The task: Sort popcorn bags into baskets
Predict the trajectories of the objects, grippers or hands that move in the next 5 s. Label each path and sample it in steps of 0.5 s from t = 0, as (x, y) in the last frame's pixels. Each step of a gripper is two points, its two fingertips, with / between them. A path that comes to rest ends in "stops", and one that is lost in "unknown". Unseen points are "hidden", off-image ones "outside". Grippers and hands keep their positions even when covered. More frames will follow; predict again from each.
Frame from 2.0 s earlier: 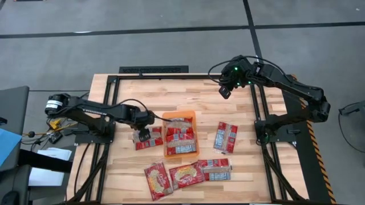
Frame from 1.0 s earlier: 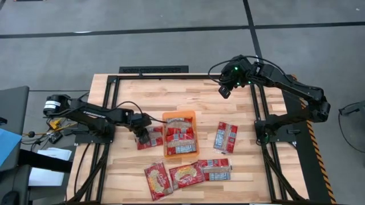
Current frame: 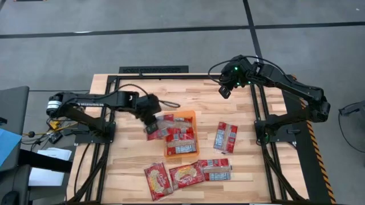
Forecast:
red popcorn bag: (160, 127) (175, 123) (178, 120) (179, 120) (179, 120) (179, 120) (179, 121) (179, 123) stops
robot's left gripper: (157, 120)/(157, 120) (173, 114)/(173, 114) (178, 114)/(178, 114) (177, 115)/(178, 119) (175, 116)/(177, 121) (181, 106)/(181, 106) (177, 112)/(177, 112) (176, 118)/(176, 118) (163, 126)/(164, 127) (137, 151)/(143, 161) (133, 171)/(143, 173)
robot's right gripper: (218, 84)/(221, 81) (219, 84)/(221, 81) (219, 85)/(222, 82) (219, 85)/(221, 82) (219, 85)/(221, 82) (220, 86)/(222, 82) (221, 85)/(223, 82) (221, 85)/(223, 82) (221, 86)/(223, 82) (221, 87)/(223, 84) (216, 101)/(217, 98)

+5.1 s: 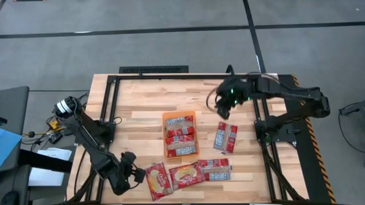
red popcorn bag: (159, 181) (159, 181) (159, 181) (159, 181) (160, 178) (162, 172) (161, 174) (160, 177) (163, 173) (181, 147) (181, 139)
robot's left gripper: (134, 172)/(144, 175) (142, 177)/(150, 183) (149, 178)/(156, 182) (150, 191)/(158, 192) (158, 189)/(166, 189) (160, 181)/(167, 181) (162, 179)/(166, 179) (164, 183)/(164, 183) (159, 189)/(159, 189) (173, 153)/(173, 153) (168, 138)/(168, 138)
robot's right gripper: (214, 108)/(216, 105) (198, 149)/(200, 145) (178, 171)/(180, 166) (176, 178)/(177, 173) (177, 179)/(177, 174) (175, 177)/(176, 172) (173, 181)/(174, 176) (178, 183)/(178, 178) (201, 159)/(201, 153) (215, 141)/(216, 136) (214, 136)/(215, 130)

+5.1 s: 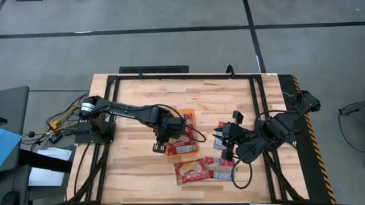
red popcorn bag: (191, 171) (191, 171) (191, 171) (191, 171) (191, 171) (191, 171) (187, 172) (178, 173) (178, 174) (177, 174) (173, 175)
robot's left gripper: (167, 138)/(167, 138) (169, 141)/(169, 141) (170, 142)/(169, 143) (169, 134)/(168, 141) (167, 143)/(168, 151) (165, 168)/(169, 177) (161, 168)/(166, 173) (161, 168)/(166, 172) (161, 166)/(166, 171) stops
robot's right gripper: (214, 135)/(215, 130) (214, 135)/(216, 130) (215, 135)/(216, 129) (216, 134)/(217, 129) (217, 143)/(218, 138) (206, 168)/(207, 163) (197, 175)/(198, 171) (184, 176)/(185, 171) (182, 176)/(183, 172) (191, 177)/(192, 172) (185, 176)/(186, 171)

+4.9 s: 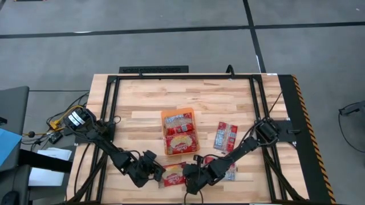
red popcorn bag: (174, 175) (171, 175) (171, 175) (171, 177) (168, 179) (167, 178) (167, 180) (167, 185) (167, 151) (163, 116) (166, 110)
robot's left gripper: (161, 167)/(166, 170) (163, 169)/(167, 173) (164, 172)/(166, 174) (166, 171)/(167, 172) (164, 172)/(168, 176) (165, 173)/(167, 175) (166, 176)/(166, 176) (169, 189)/(169, 189) (166, 148)/(166, 149) (162, 113)/(162, 113) (164, 106)/(165, 106)
robot's right gripper: (185, 177)/(186, 172) (182, 173)/(183, 169) (181, 172)/(182, 167) (186, 178)/(187, 176) (181, 176)/(181, 174) (177, 173)/(178, 171) (179, 171)/(180, 168) (197, 152)/(197, 149) (204, 139)/(204, 136) (201, 129)/(202, 127) (201, 127)/(202, 124)

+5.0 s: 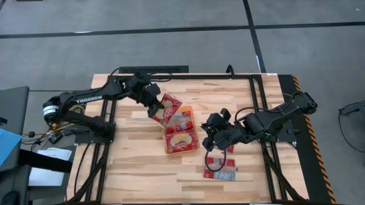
red popcorn bag: (166, 110) (170, 114) (174, 118) (177, 120) stops
robot's left gripper: (164, 106)/(165, 106) (171, 107)/(171, 108) (173, 113)/(173, 114) (176, 113)/(175, 117) (177, 102)/(177, 109) (169, 96)/(169, 103) (139, 103)/(140, 111) (151, 122)/(152, 129) (146, 115)/(145, 124) (158, 125)/(157, 135) (142, 116)/(136, 128)
robot's right gripper: (201, 127)/(202, 124) (201, 121)/(203, 118) (201, 121)/(203, 119) (201, 121)/(203, 119) (206, 119)/(207, 117) (219, 133)/(221, 132) (209, 143)/(211, 142) (199, 147)/(200, 145) (196, 157)/(197, 155) (189, 153)/(189, 150) (223, 160)/(221, 156)

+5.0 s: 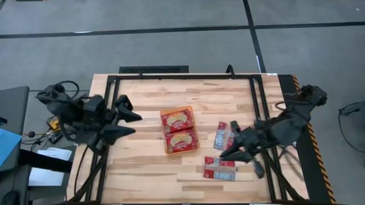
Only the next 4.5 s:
robot's left gripper: (142, 116)/(136, 128) (145, 117)/(141, 127) (161, 156)/(159, 168) (164, 160)/(160, 173) (129, 95)/(129, 104) (113, 79)/(112, 85) (150, 129)/(152, 139) (156, 121)/(158, 132) (146, 112)/(149, 121) (168, 151)/(170, 161)
robot's right gripper: (223, 160)/(221, 156) (233, 160)/(233, 156) (206, 183)/(206, 180) (213, 145)/(212, 140) (227, 134)/(227, 131) (208, 169)/(209, 166) (208, 126)/(208, 123) (225, 124)/(225, 121) (201, 157)/(200, 153) (210, 118)/(210, 115)

